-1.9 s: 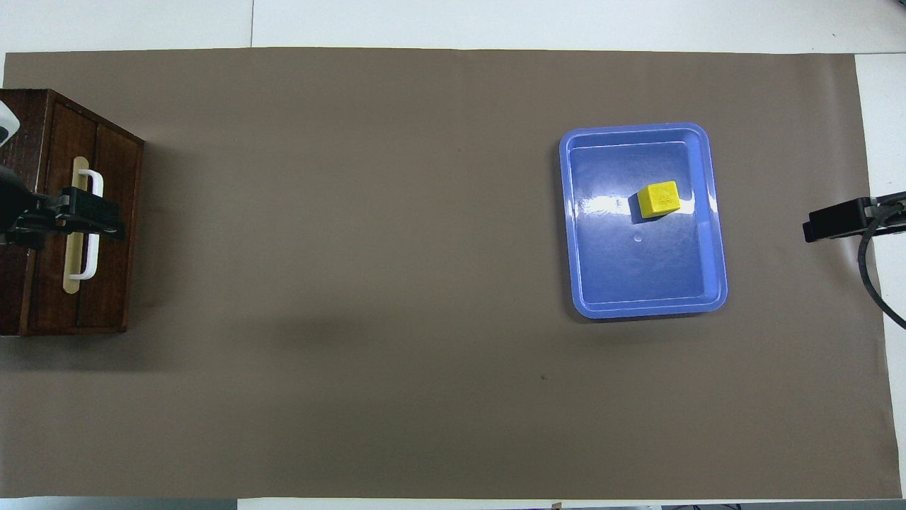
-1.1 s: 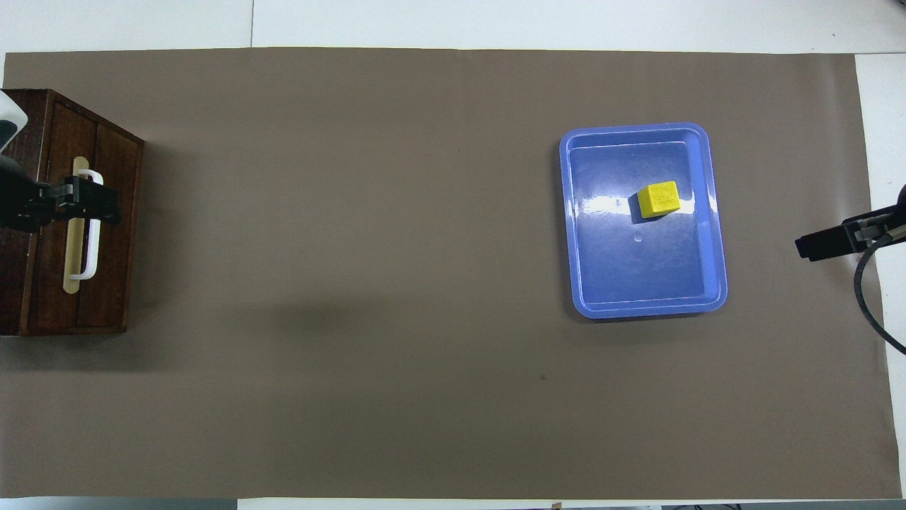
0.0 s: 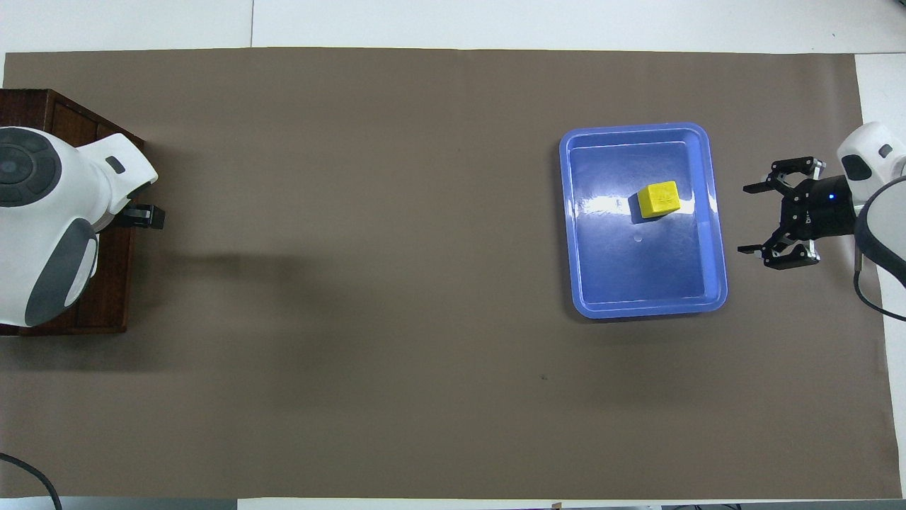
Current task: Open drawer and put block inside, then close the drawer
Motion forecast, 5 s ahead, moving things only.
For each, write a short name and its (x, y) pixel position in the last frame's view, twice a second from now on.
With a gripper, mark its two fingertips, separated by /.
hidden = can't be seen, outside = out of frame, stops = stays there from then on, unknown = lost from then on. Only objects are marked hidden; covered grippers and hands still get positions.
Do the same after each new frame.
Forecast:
yellow block: (658, 200) (658, 200) (658, 200) (658, 200) (658, 200) (658, 200) (657, 199) (658, 195) (650, 188) (597, 196) (478, 217)
wooden drawer with white handle: (25, 217) (25, 217) (25, 217) (60, 217) (104, 218) stops
robot's left gripper: (141, 220)/(72, 212) (153, 216)/(87, 207) (156, 219)/(92, 209) (204, 212)/(143, 205) (247, 214)/(188, 211) (249, 212)/(190, 211) (253, 209)/(194, 209) (252, 206)/(191, 206) (241, 190)/(177, 199) (231, 173)/(179, 216) (268, 174)/(248, 237)
robot's right gripper: (746, 192)/(741, 247) (701, 184)/(708, 237) (682, 168)/(692, 220) (668, 175)/(677, 224) (664, 178)/(674, 226) (657, 172)/(668, 220) (655, 174)/(665, 218) (653, 182)/(659, 211) (649, 174)/(655, 204) (598, 174)/(603, 209) (481, 199)/(482, 236)

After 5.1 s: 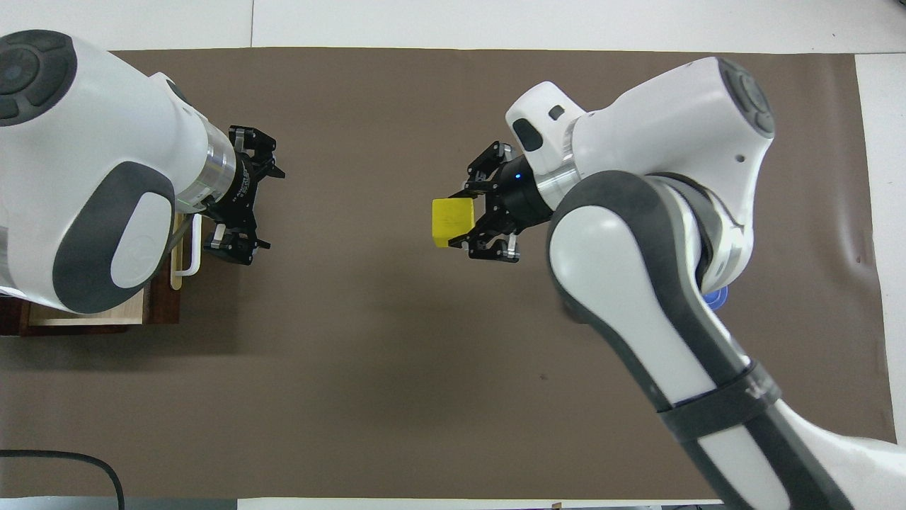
yellow block: (453, 221) (392, 236) (394, 238) (395, 237) (394, 240) (391, 242) (274, 215) (131, 199) (89, 206) (118, 231) (123, 234)
robot's left gripper: (274, 176)/(259, 240) (325, 204)/(321, 268) (350, 210)/(356, 275) (373, 219)/(380, 283) (373, 225)/(378, 268) (371, 227)/(377, 265) (272, 203)/(277, 242) (91, 179)/(90, 220) (83, 182)/(80, 217) (111, 214)/(107, 248) (84, 185)/(73, 248)
robot's right gripper: (454, 203)/(455, 240) (391, 217)/(393, 256) (392, 219)/(394, 258) (388, 219)/(390, 258) (387, 222)/(389, 261) (391, 211)/(393, 265) (398, 201)/(400, 268) (517, 175)/(515, 241) (676, 157)/(654, 219) (804, 186)/(754, 232) (873, 236)/(796, 250)

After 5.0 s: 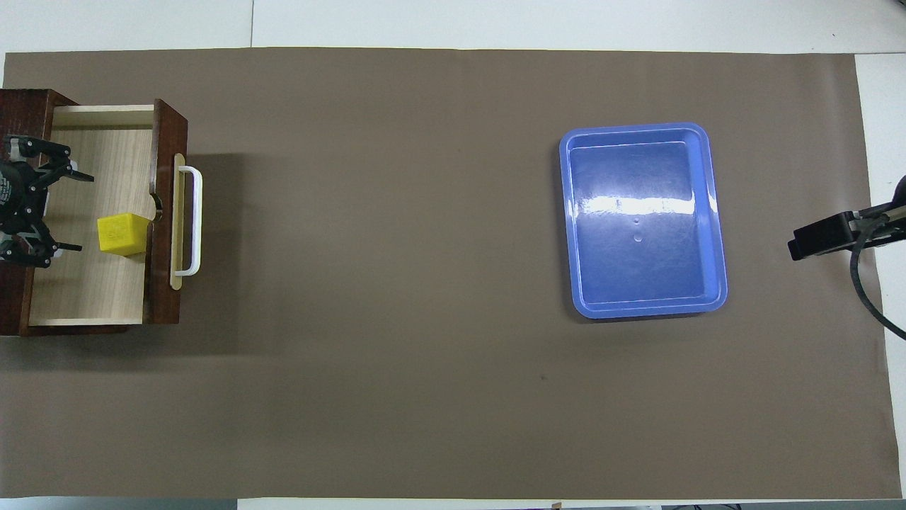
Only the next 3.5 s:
yellow block: (123, 234) (123, 234) (104, 234) hidden hidden hidden hidden hidden
wooden drawer with white handle: (108, 215) (108, 215) (94, 215) (36, 215) (26, 217) stops
robot's left gripper: (83, 183)/(72, 246) (201, 183)/(192, 243) (155, 185)/(152, 242) (80, 181)/(81, 239) (74, 177)/(68, 237) (86, 193)/(39, 250) (122, 222)/(52, 253) (130, 220)/(56, 234)
robot's right gripper: (874, 237)/(797, 250) (895, 233)/(814, 239) (899, 233)/(818, 238) (896, 224)/(815, 229) stops

